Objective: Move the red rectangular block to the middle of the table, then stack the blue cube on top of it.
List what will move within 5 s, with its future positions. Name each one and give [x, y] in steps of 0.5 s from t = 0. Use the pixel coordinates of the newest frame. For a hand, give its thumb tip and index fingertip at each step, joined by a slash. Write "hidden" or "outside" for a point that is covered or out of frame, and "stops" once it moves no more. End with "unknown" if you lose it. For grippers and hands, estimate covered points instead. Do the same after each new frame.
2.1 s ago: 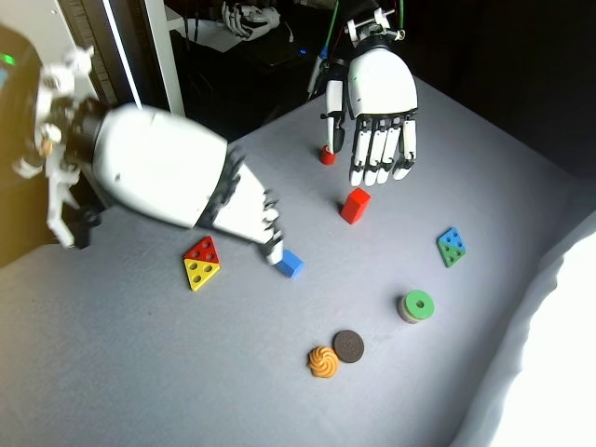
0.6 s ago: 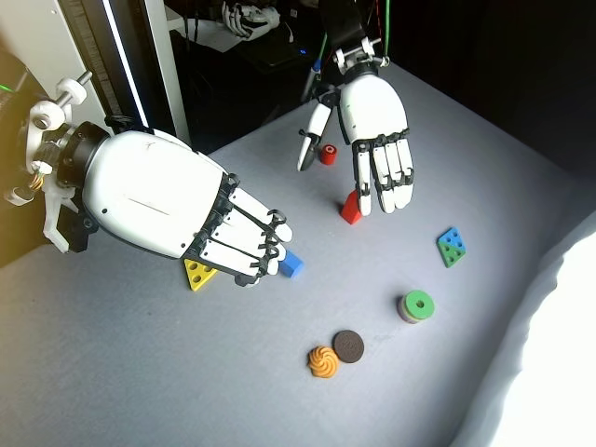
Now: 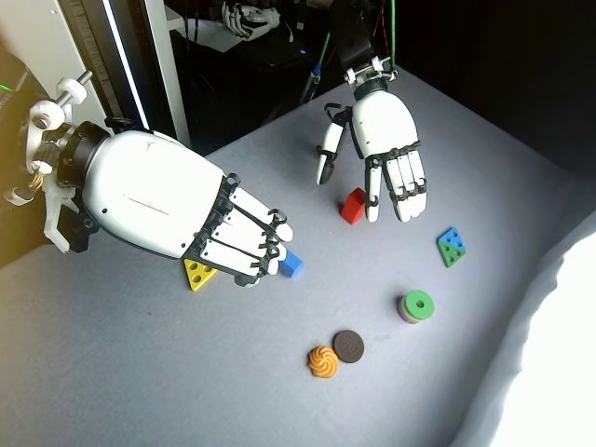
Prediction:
red rectangular block: [355, 206] [355, 206] [355, 206] [355, 206] [355, 206] [355, 206] [355, 204] [356, 201] [353, 203] [336, 211] [325, 221]
left robot hand: [220, 197]/[289, 236] [218, 198]/[285, 237] [218, 198]/[284, 238] [219, 197]/[286, 236] [220, 197]/[286, 236] [220, 197]/[286, 237] [223, 195]/[286, 237] [227, 191]/[286, 237] [229, 191]/[285, 237] [229, 194]/[284, 243] [232, 197]/[285, 255]
right robot hand: [320, 183]/[372, 221] [323, 188]/[369, 224] [322, 191]/[369, 226] [326, 194]/[371, 227] [333, 199]/[373, 228] [338, 201]/[369, 225] [343, 201]/[367, 221] [346, 199]/[365, 218] [341, 201]/[362, 220] [324, 210]/[346, 228] [314, 219]/[336, 238]

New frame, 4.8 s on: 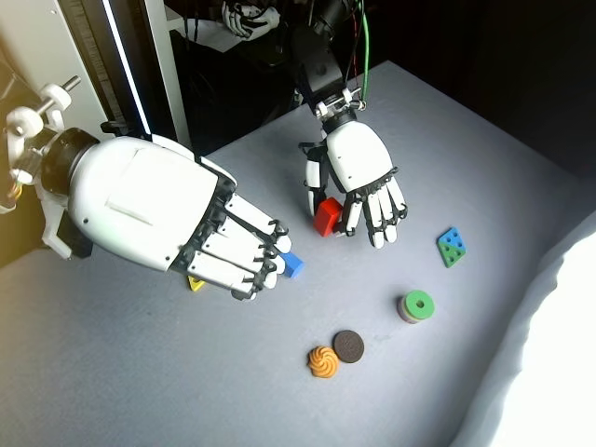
left robot hand: [233, 194]/[288, 247] [232, 203]/[281, 268] [239, 198]/[291, 261] [242, 197]/[294, 257] [253, 193]/[304, 252] [268, 199]/[316, 260] [277, 201]/[323, 264] [280, 199]/[329, 264] [276, 213]/[330, 270] [269, 244]/[325, 285] [274, 254]/[327, 279]
right robot hand: [316, 215]/[338, 234] [311, 224]/[333, 244] [309, 224]/[331, 243] [313, 224]/[337, 241] [310, 229]/[340, 249] [301, 229]/[342, 253] [304, 224]/[372, 249] [328, 211]/[417, 233] [364, 191]/[451, 207] [386, 179]/[468, 185] [389, 173]/[466, 173]

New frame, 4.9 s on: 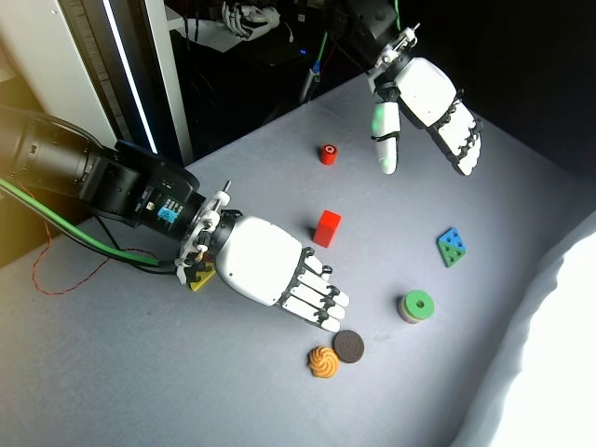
left robot hand: [273, 253]/[326, 279] [278, 255]/[331, 276] [278, 255]/[331, 277] [278, 257]/[325, 278] [279, 258]/[308, 273] [280, 259]/[304, 272] [311, 230]/[337, 242] [350, 194]/[379, 204] [339, 184]/[367, 193] [339, 185]/[366, 195] [335, 195]/[361, 206]
right robot hand: [388, 173]/[466, 174] [393, 170]/[466, 169] [394, 170]/[465, 169] [392, 169]/[463, 170] [392, 169]/[463, 170] [394, 169]/[464, 170] stops

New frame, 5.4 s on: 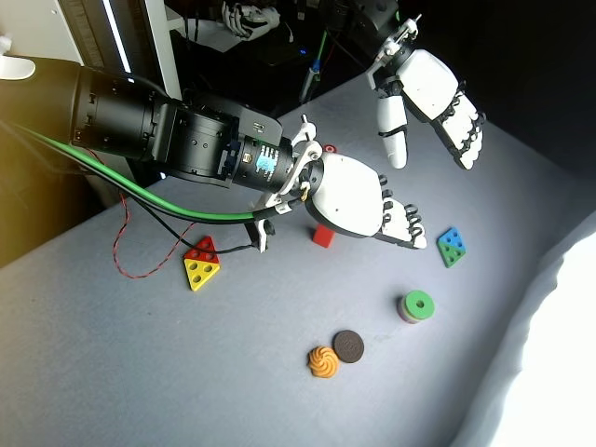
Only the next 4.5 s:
left robot hand: [329, 204]/[355, 215] [329, 204]/[355, 216] [329, 205]/[355, 216] [326, 204]/[356, 215] [321, 204]/[362, 212] [318, 204]/[371, 210] [328, 191]/[402, 201] [310, 193]/[388, 216] [261, 197]/[337, 237] [207, 191]/[288, 251]
right robot hand: [399, 168]/[468, 169] [400, 167]/[468, 168] [401, 167]/[469, 168] [400, 167]/[469, 168] [400, 167]/[469, 168] [401, 167]/[468, 169] [402, 166]/[469, 168] [402, 165]/[470, 165] [402, 163]/[472, 160] [402, 159]/[474, 155]

